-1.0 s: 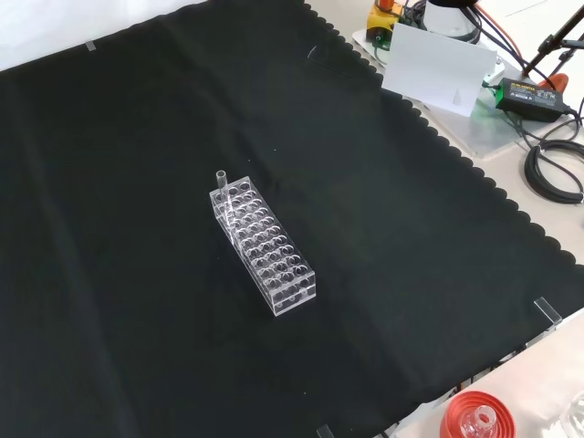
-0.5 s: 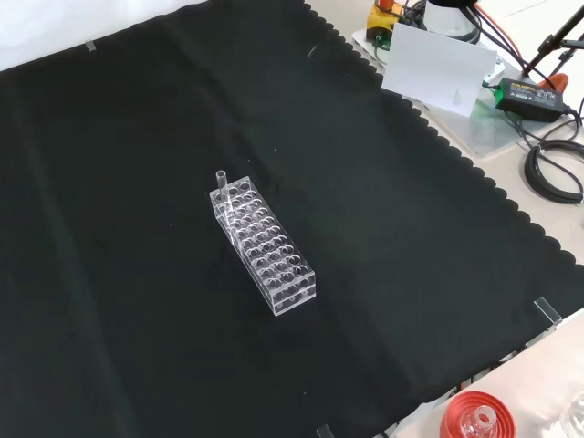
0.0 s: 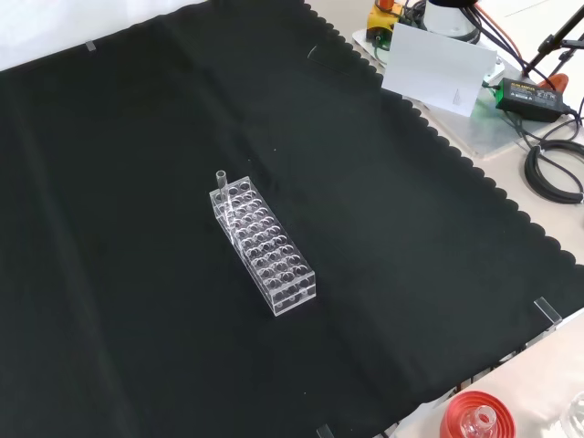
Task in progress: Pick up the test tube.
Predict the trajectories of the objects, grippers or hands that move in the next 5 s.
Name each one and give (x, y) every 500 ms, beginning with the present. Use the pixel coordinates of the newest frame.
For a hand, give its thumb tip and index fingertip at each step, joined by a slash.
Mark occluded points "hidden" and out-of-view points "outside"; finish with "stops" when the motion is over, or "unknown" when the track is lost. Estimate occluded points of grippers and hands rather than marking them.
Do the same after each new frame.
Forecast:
white five-fingered robot hand: outside outside outside outside (299, 34)/(219, 28) (284, 69)/(207, 72) (271, 106)/(197, 115) (258, 138)/(187, 152) (248, 159)/(181, 174) (246, 171)/(183, 188) (243, 178)/(191, 193)

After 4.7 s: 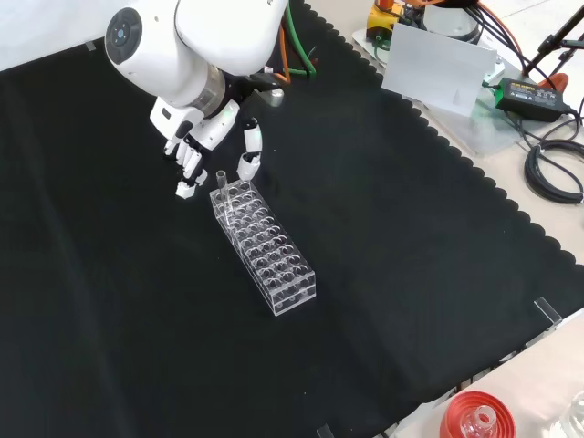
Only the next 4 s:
clear glass test tube: (227, 208) (228, 208) (229, 207) (230, 207) (227, 206) (226, 204) (223, 197) (215, 181) (204, 160)
white five-fingered robot hand: (245, 176)/(183, 193) (242, 179)/(196, 192) (239, 182)/(208, 190) (236, 184)/(220, 189) (232, 181)/(216, 187) (230, 180)/(215, 185) (228, 174)/(212, 179) (223, 160)/(207, 163) (217, 141)/(200, 142)

